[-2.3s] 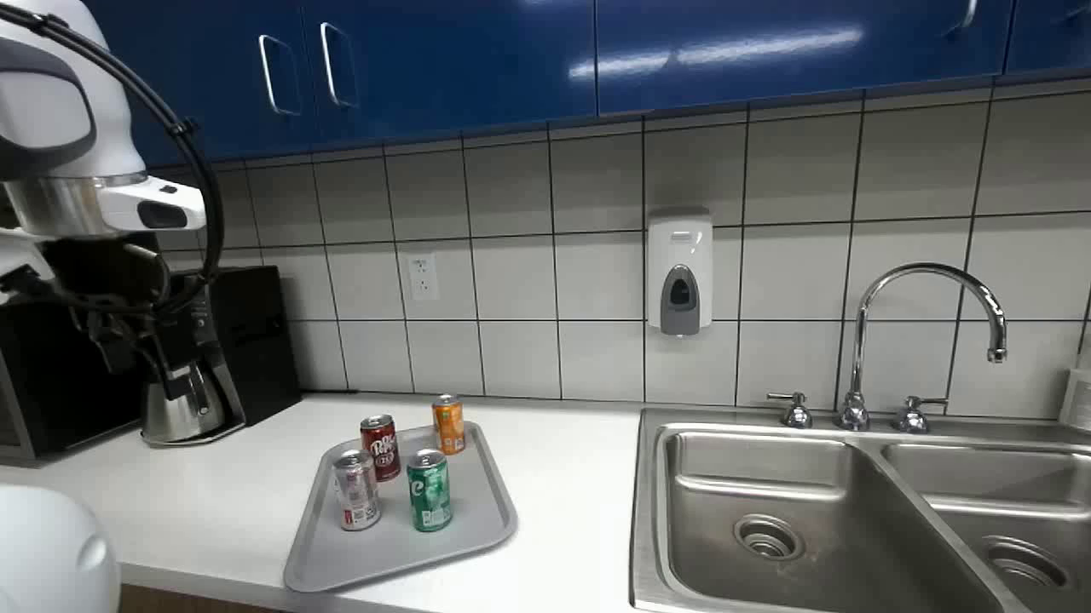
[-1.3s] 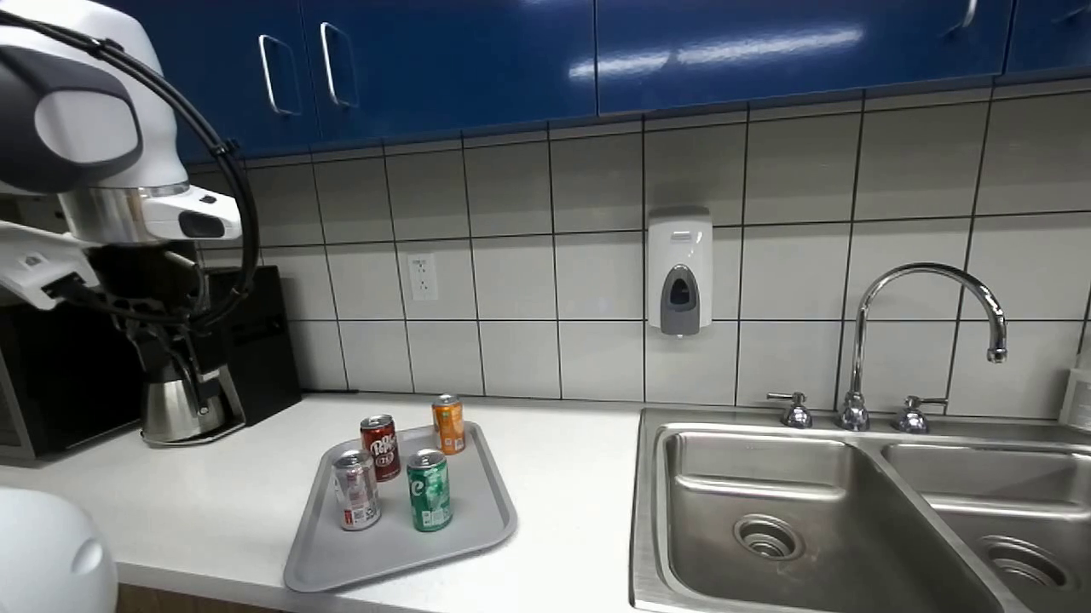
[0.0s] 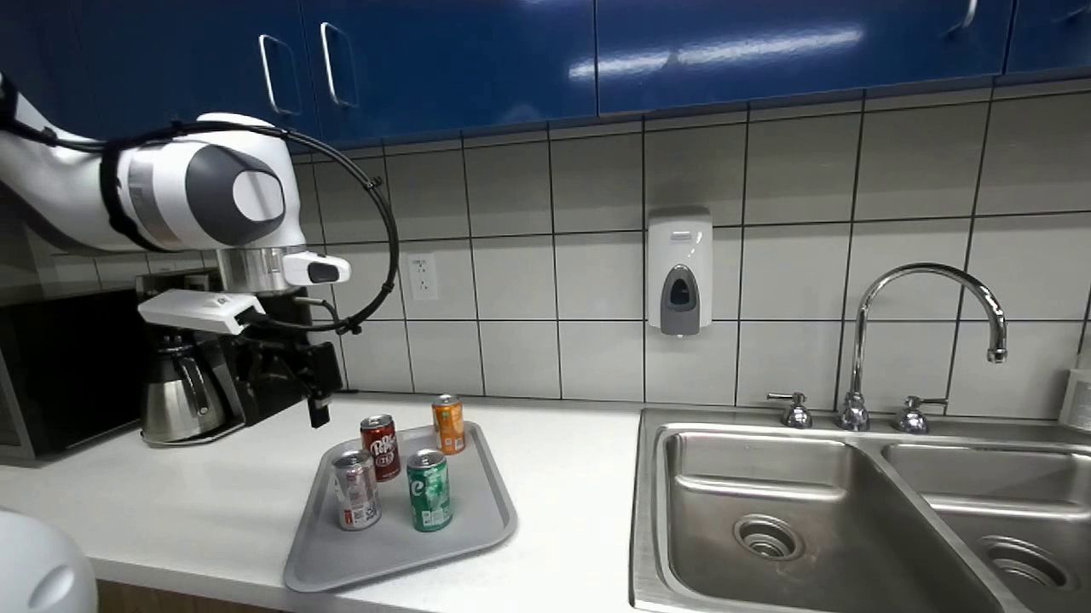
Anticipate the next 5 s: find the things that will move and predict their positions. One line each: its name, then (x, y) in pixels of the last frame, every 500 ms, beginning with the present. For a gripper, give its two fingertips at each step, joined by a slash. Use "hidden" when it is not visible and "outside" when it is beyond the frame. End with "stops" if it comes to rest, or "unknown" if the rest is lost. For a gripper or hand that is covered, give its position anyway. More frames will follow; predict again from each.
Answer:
silver soda can: (356, 490) (356, 490) (356, 490) (356, 490) (356, 490) (356, 490) (356, 490) (351, 489) (335, 477) (317, 462) (283, 453)
gripper: (322, 422)/(269, 414) (348, 422)/(296, 416) (368, 431)/(317, 427) (365, 451)/(314, 449) (372, 461)/(319, 462) (375, 465)/(323, 465) (374, 472)/(323, 471) (372, 475)/(334, 474) (371, 475)/(336, 475) (341, 451)/(305, 450) (308, 433)/(270, 434)

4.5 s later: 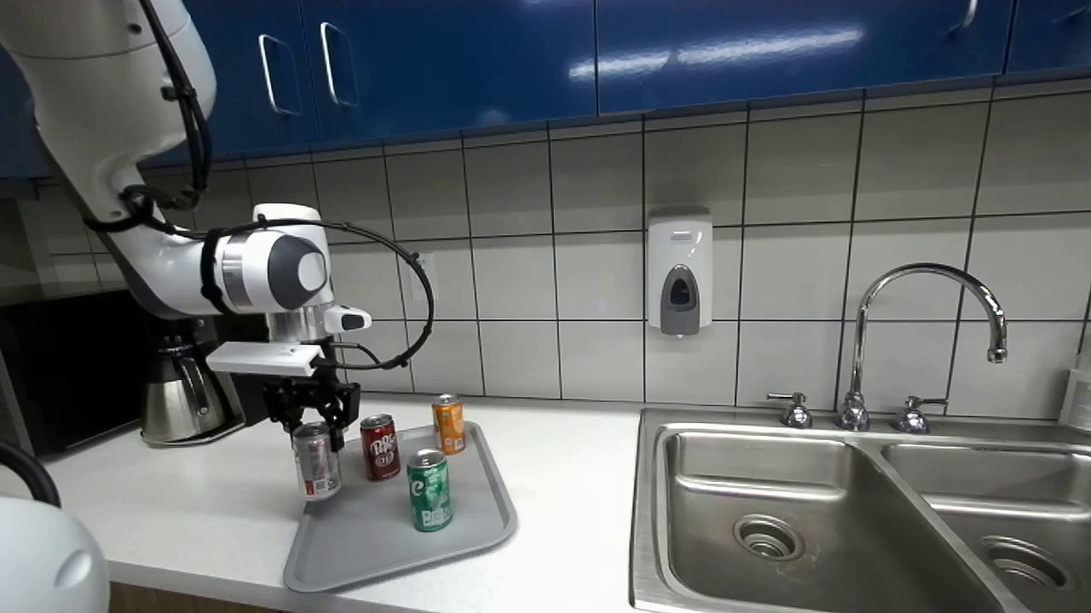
silver soda can: (315, 461) (281, 453) (263, 462) (258, 476) (259, 486) (261, 495) stops
gripper: (339, 448)/(303, 447) (305, 434)/(267, 434) (280, 448)/(240, 449) (283, 466)/(243, 469) (283, 476)/(243, 479) (293, 462)/(233, 466) (297, 429)/(237, 432) (351, 399)/(295, 400) (385, 400)/(329, 402) (407, 417)/(350, 417) (432, 428)/(376, 426)

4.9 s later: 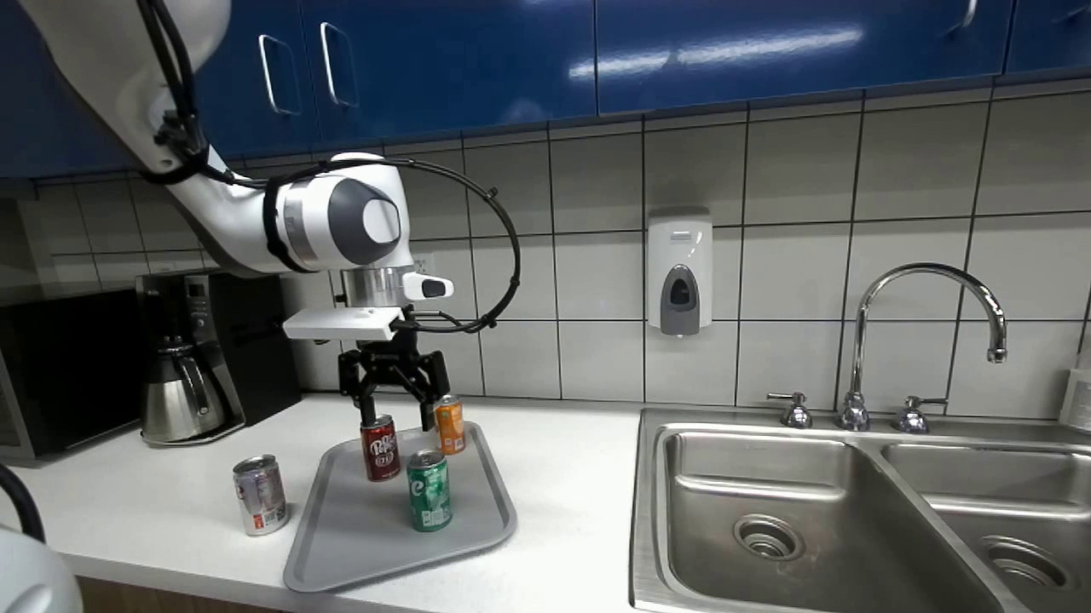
green Sprite can: (430, 490) (430, 490) (430, 490) (430, 490) (430, 490) (430, 490) (428, 490) (424, 488) (423, 473) (449, 460) (482, 457)
gripper: (428, 427)/(372, 425) (446, 439)/(391, 437) (454, 459)/(399, 458) (458, 468)/(404, 466) (459, 468)/(407, 466) (452, 478)/(400, 476) (451, 485)/(399, 484) (444, 488)/(409, 487) (442, 473)/(408, 472) (454, 451)/(420, 450) (494, 448)/(459, 445)

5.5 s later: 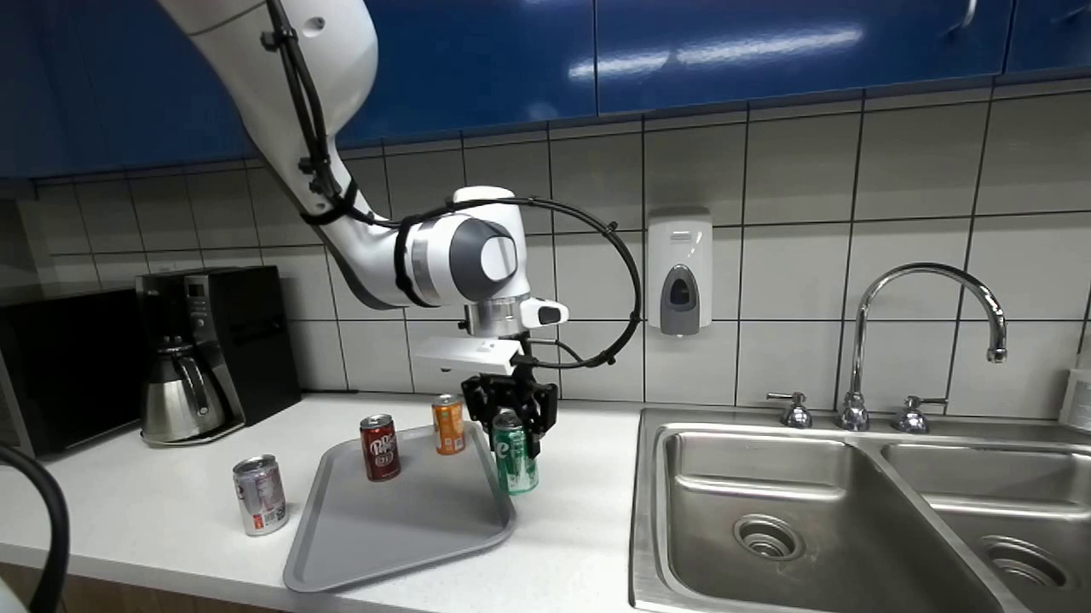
green Sprite can: (513, 453) (528, 480) (544, 507) (544, 511) (542, 506) (553, 503) stops
gripper: (534, 456)/(498, 451) (562, 481)/(525, 474) (565, 510)/(528, 502) (569, 513)/(527, 505) (561, 470)/(506, 464) (537, 415)/(484, 413) (510, 401)/(460, 400) (504, 394)/(455, 394) (493, 393)/(447, 392) (476, 388)/(432, 387) (467, 396)/(425, 395)

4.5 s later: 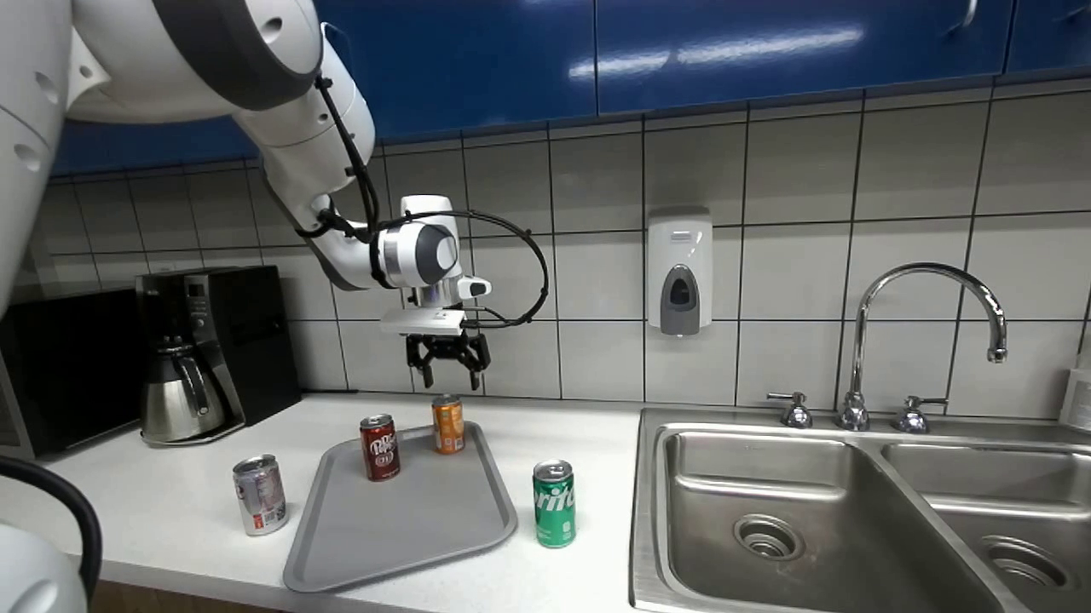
orange soda can: (448, 424) (448, 424) (448, 424) (448, 424) (448, 422) (448, 408) (448, 394) (473, 377) (505, 379) (522, 392) (532, 405)
gripper: (475, 388)/(432, 387) (467, 396)/(425, 395) (466, 406)/(424, 405) (467, 416)/(425, 415) (464, 421)/(432, 420) (460, 421)/(433, 421) (462, 393)/(435, 392) (488, 376)/(461, 376) (521, 378)/(494, 377) (542, 391)/(514, 389) (547, 404)/(519, 402)

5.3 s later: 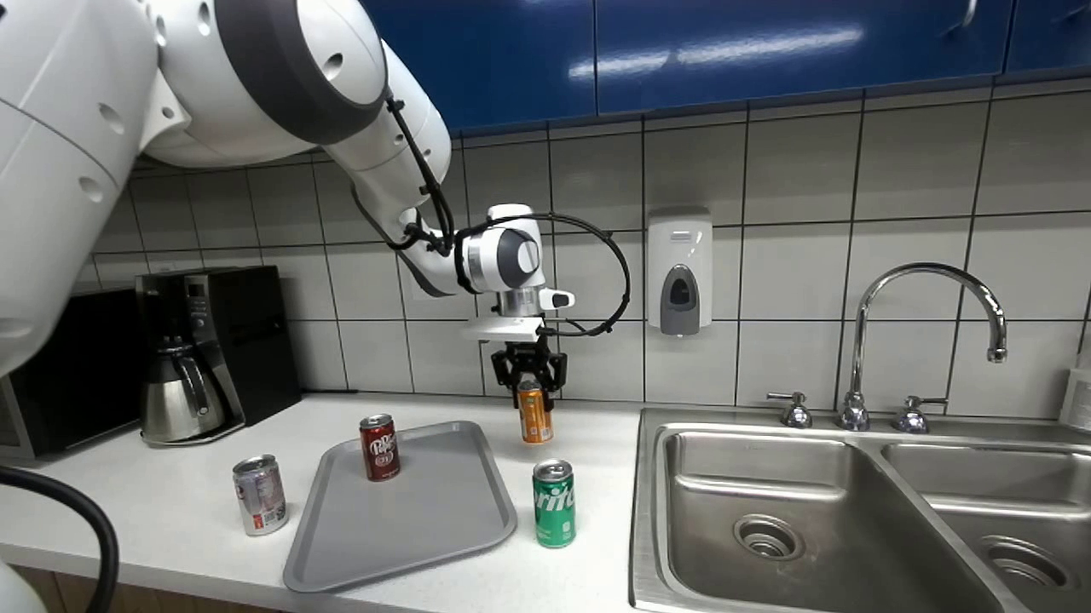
orange soda can: (534, 412) (539, 428) (539, 440) stops
gripper: (550, 410)/(521, 409) (555, 426)/(527, 424) (555, 438)/(526, 435) (553, 428)/(512, 423) (549, 384)/(506, 380) (529, 378)/(485, 375) (482, 385)/(438, 383) (445, 384)/(400, 383) (420, 391)/(373, 388) (405, 403)/(359, 400) (401, 415)/(355, 411)

